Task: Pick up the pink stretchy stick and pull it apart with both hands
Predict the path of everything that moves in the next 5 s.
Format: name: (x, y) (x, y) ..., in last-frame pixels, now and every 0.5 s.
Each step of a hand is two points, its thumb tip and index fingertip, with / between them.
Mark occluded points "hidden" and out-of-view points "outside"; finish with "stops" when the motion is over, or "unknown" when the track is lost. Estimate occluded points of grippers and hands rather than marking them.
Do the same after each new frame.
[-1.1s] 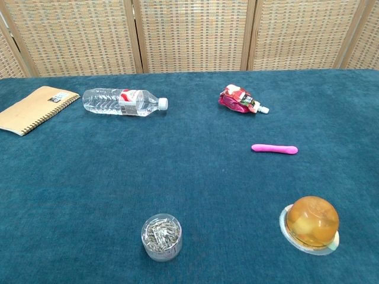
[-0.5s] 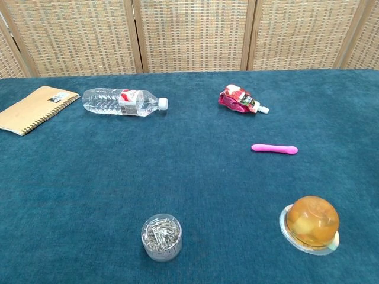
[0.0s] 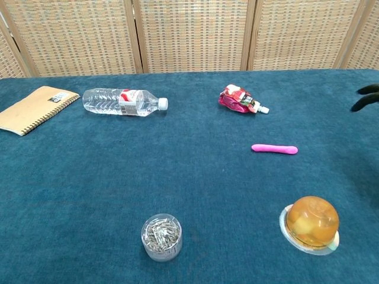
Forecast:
pink stretchy stick: (275, 149) (275, 149) (275, 149) (275, 149) (276, 150) (277, 148) (266, 138) (230, 124) (194, 115) (178, 117) (173, 120)
left robot hand: outside outside outside outside outside outside outside outside (39, 73)/(61, 28) (118, 114)/(138, 76) (155, 122)/(163, 98)
right robot hand: (378, 142)/(352, 110) (307, 156)/(290, 130) (291, 154)/(282, 140) (285, 154)/(279, 146) (281, 155)/(277, 147) (281, 151)/(279, 146) (270, 141)/(268, 135) (235, 127)/(233, 121) (198, 118)/(198, 113) (182, 120)/(183, 115) (175, 124)/(177, 119)

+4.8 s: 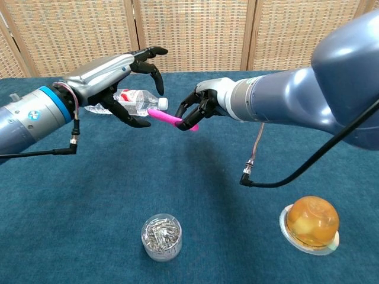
pink stretchy stick: (172, 120) (173, 120) (174, 120) (173, 119) (176, 118) (179, 118) (182, 119) (185, 117) (180, 110) (170, 100) (157, 91)
left robot hand: (150, 124)/(162, 94) (162, 119)/(165, 104) (165, 118)/(166, 108) (165, 119)/(165, 111) (165, 119)/(164, 112) (167, 117)/(167, 111) (169, 116)/(170, 111) (170, 115)/(170, 110) (155, 107)/(155, 103) (126, 97)/(127, 93) (83, 81)/(83, 77)
right robot hand: (176, 124)/(178, 118) (174, 125)/(176, 120) (175, 125)/(177, 120) (176, 123)/(179, 118) (179, 122)/(181, 117) (179, 122)/(182, 117) (179, 121)/(181, 116) (181, 119)/(183, 114) (189, 113)/(190, 108) (202, 105)/(203, 100) (222, 96)/(222, 91)

